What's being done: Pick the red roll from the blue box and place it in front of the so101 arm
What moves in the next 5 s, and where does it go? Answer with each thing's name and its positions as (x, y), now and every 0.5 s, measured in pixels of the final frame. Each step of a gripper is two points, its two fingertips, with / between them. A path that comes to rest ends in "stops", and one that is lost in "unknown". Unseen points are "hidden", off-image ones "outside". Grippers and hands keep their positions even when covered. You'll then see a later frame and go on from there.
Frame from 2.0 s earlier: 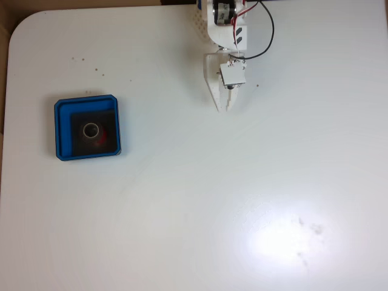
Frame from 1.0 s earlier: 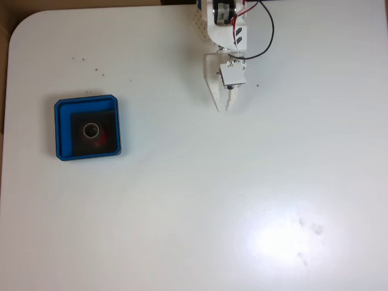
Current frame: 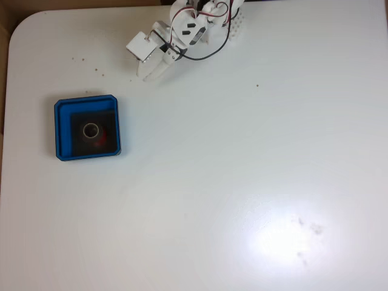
gripper: (137, 77)/(137, 77) (108, 82)/(108, 82) (87, 114)/(87, 114) (76, 114)/(76, 114) (81, 117)/(83, 132) (87, 124)/(89, 145) (90, 127)/(89, 148) (92, 128)/(94, 149) (84, 130)/(86, 150) (88, 130)/(90, 150) (94, 133)/(96, 153)

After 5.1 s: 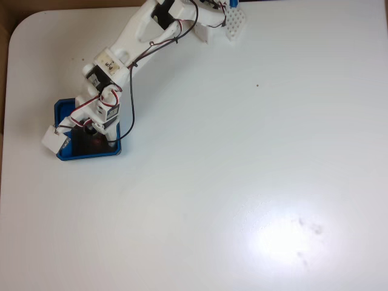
red tape roll: (93, 133) (93, 131) (93, 130) (92, 129) (91, 128) (76, 120) (124, 110) (204, 105) (215, 110) (222, 109) (222, 110)
gripper: (94, 133)/(96, 153) (97, 133)/(99, 153) (97, 133)/(99, 153) (97, 133)/(99, 151) (98, 133)/(98, 134) (72, 127)/(72, 128) (118, 131)/(119, 132) (215, 112)/(216, 113) (223, 118)/(224, 119) (232, 116)/(232, 117) (232, 116)/(233, 117)

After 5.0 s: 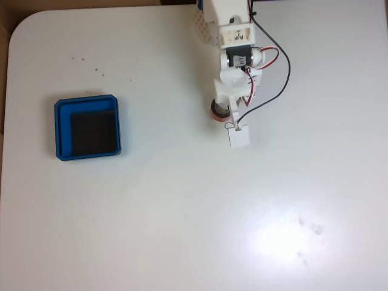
gripper: (232, 116)/(233, 117) (231, 116)/(232, 117) (231, 116)/(232, 117) (231, 118)/(234, 120) (214, 113)/(218, 115) (215, 101)/(219, 102) (215, 101)/(218, 102) (214, 109)/(218, 109) (220, 109)/(225, 110) (218, 109)/(223, 110) (219, 108)/(219, 108)

